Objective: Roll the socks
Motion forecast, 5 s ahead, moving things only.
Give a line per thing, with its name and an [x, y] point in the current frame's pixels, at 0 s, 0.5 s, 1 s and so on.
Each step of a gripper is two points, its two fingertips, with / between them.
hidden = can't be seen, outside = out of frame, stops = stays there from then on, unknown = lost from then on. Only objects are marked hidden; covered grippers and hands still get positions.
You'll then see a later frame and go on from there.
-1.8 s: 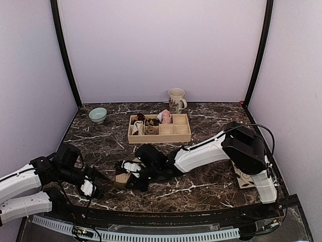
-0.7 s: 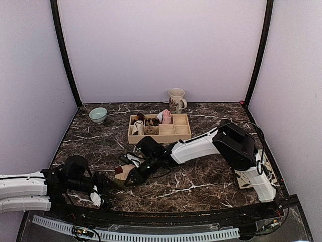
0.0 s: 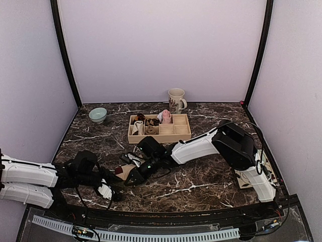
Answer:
beige sock with colored patches: [131, 171] [131, 171] [132, 171] [130, 171] [128, 172] [127, 172] [126, 174] [126, 175] [124, 175] [126, 177] [129, 177]
robot's left gripper: [122, 180]/[118, 188] [122, 182]/[121, 184] [121, 187]/[120, 188] [120, 188]/[120, 190] [120, 190]/[119, 191] [118, 190]/[117, 192] [116, 193]/[115, 194] [117, 190]/[113, 197] [113, 172]/[110, 181] [126, 174]/[124, 180] [138, 167]/[137, 173]
robot's right gripper: [127, 186]/[128, 185] [129, 185]/[131, 184] [152, 180]/[163, 169] [149, 179]/[158, 162] [141, 196]/[146, 177] [125, 203]/[125, 186] [120, 198]/[119, 187] [119, 195]/[119, 191] [117, 195]/[117, 193] [124, 198]/[124, 196] [128, 198]/[128, 196]

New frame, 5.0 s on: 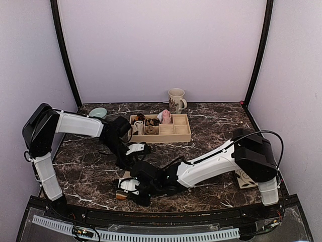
robot's left gripper: [138, 165]/[137, 172] [110, 134]/[114, 151] [105, 153]/[108, 170] [102, 163]/[102, 183] [111, 178]/[107, 195] [119, 185]/[113, 199] [121, 183]/[118, 194] [122, 184]/[120, 191] [123, 185]/[122, 189] stops
robot's right gripper: [128, 198]/[129, 196] [129, 196]/[129, 195] [129, 196]/[129, 195] [129, 195]/[130, 194] [129, 193]/[130, 193] [129, 193]/[130, 193] [128, 190]/[129, 190] [127, 188]/[128, 188] [127, 188]/[128, 188] [129, 185]/[133, 185] [143, 169]/[157, 166]

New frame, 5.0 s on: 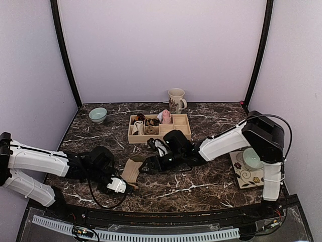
beige sock with colored patches: [131, 173] [131, 173] [132, 174] [133, 175] [133, 176] [133, 177] [133, 177] [133, 178] [134, 179] stops
robot's left gripper: [124, 186]/[124, 188] [124, 185]/[123, 187] [125, 188]/[124, 189] [125, 189]/[125, 190] [125, 190]/[125, 192] [125, 191]/[124, 192] [123, 191]/[123, 193] [123, 192]/[122, 193] [126, 192]/[126, 193] stops
robot's right gripper: [140, 170]/[153, 167] [183, 148]/[202, 147] [173, 150]/[192, 143] [168, 144]/[183, 138] [152, 148]/[162, 144] [139, 156]/[145, 154] [130, 152]/[134, 150] [134, 160]/[138, 159] [147, 154]/[154, 153] [164, 133]/[174, 129] [164, 160]/[171, 149]

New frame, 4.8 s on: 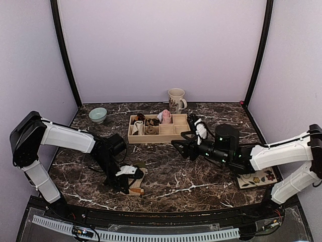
beige sock with colored patches: [135, 179] [135, 179] [135, 179] [135, 180] [134, 180] [135, 179] [138, 178] [140, 176] stops
robot's left gripper: [128, 192]/[128, 193] [127, 193]/[126, 194] [126, 192]/[126, 193] [125, 193]/[125, 194] [125, 193]/[125, 194] [126, 193]/[125, 194] [132, 188]/[132, 189] [132, 188]/[131, 189] [132, 188]/[131, 189] [134, 186]/[133, 187] [134, 186]/[133, 187]
robot's right gripper: [171, 142]/[180, 134] [163, 174]/[168, 163] [159, 153]/[165, 148] [141, 150]/[144, 149] [135, 158]/[135, 158] [143, 172]/[143, 172] [157, 162]/[157, 162] [139, 152]/[139, 152] [142, 164]/[142, 164] [162, 157]/[167, 155] [184, 132]/[203, 127]

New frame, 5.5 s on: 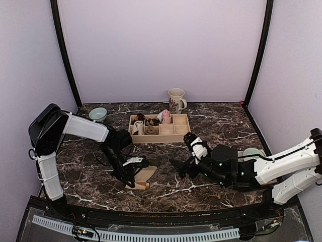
beige sock with colored patches: [142, 175] [142, 175] [142, 175] [141, 174] [140, 174] [139, 174] [137, 172] [137, 171] [137, 169] stops
robot's left gripper: [133, 185]/[133, 186] [132, 185]/[131, 186] [132, 185]/[132, 186] [131, 186]/[131, 186] [126, 180]/[124, 185] [112, 165]/[110, 177] [120, 173]/[114, 185] [130, 169]/[126, 180] [129, 174]/[126, 182] [131, 176]/[131, 177] [131, 176]/[130, 178]
robot's right gripper: [170, 159]/[188, 143] [145, 193]/[150, 175] [136, 194]/[137, 183] [134, 189]/[135, 182] [134, 187]/[134, 186] [133, 184]/[133, 184] [135, 178]/[135, 178] [134, 178]/[134, 177] [134, 177]/[135, 177] [144, 173]/[156, 166] [172, 140]/[192, 137]

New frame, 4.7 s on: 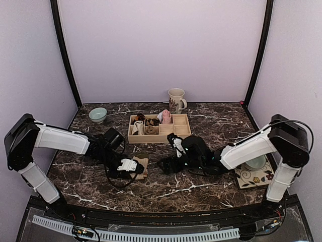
robot's left gripper: [131, 176]/[131, 178] [129, 178]/[129, 179] [130, 178]/[130, 179] [130, 179]/[130, 180] [130, 182]/[130, 183] [130, 183]/[129, 184] [128, 184]/[128, 185] [126, 180]/[121, 188] [108, 160]/[108, 175] [109, 161]/[108, 176] [122, 172]/[117, 185]
robot's right gripper: [157, 163]/[173, 156] [171, 147]/[193, 140] [168, 159]/[187, 145] [155, 176]/[168, 156] [146, 188]/[149, 171] [138, 189]/[138, 175] [137, 185]/[137, 177] [137, 183]/[137, 181] [138, 183]/[138, 181] [137, 181]/[138, 180] [136, 179]/[137, 178]

